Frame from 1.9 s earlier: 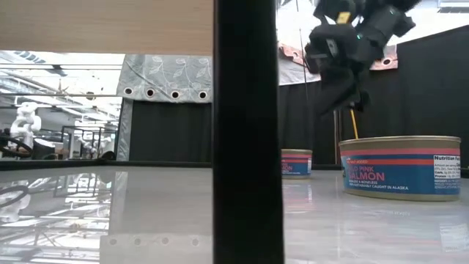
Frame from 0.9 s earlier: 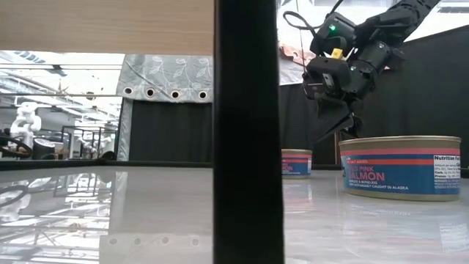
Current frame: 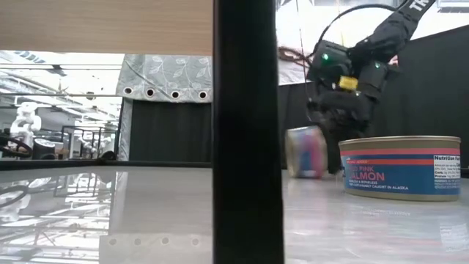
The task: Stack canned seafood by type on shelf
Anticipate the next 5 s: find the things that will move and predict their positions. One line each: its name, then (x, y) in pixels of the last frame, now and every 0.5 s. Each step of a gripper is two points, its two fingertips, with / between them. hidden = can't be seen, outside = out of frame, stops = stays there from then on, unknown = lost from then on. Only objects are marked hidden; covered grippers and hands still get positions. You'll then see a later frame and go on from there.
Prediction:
blue pink salmon can: (306, 152) (312, 152) (311, 152) (311, 152) (312, 147) (318, 130) hidden hidden hidden hidden hidden
right gripper: (322, 155)/(332, 171) (338, 119)/(343, 124) (308, 125)/(331, 130) (287, 134)/(323, 137) (299, 142)/(329, 138) (313, 121)/(333, 117) outside outside outside outside outside

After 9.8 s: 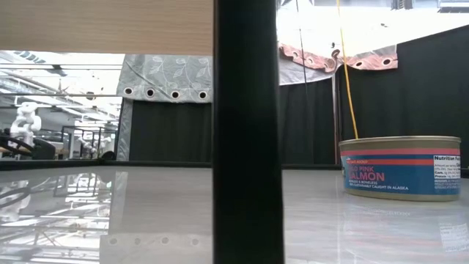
blue pink salmon can: (400, 168) (400, 168) (400, 168) (400, 168) (400, 168) (391, 169) (438, 151) (461, 145) (464, 145) (453, 146) (440, 127)
right gripper: outside outside outside (421, 62)/(432, 65) (438, 111)/(447, 114) (436, 143)/(443, 146) (450, 150)/(459, 152) outside outside (468, 126)/(440, 125) (467, 106)/(434, 105)

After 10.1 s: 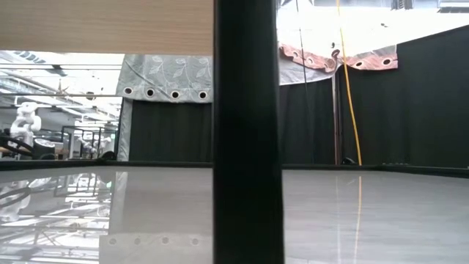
right gripper: outside outside outside outside (366, 24)/(369, 29) (365, 33)/(368, 38) (364, 48)/(367, 52) (364, 63)/(366, 67) (364, 66)/(367, 70) stops

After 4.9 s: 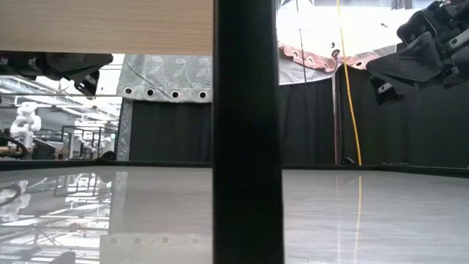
right gripper: (366, 65)/(369, 69) (372, 61)/(374, 66) (378, 57)/(380, 63) (383, 55)/(384, 61) (380, 58)/(382, 63) stops

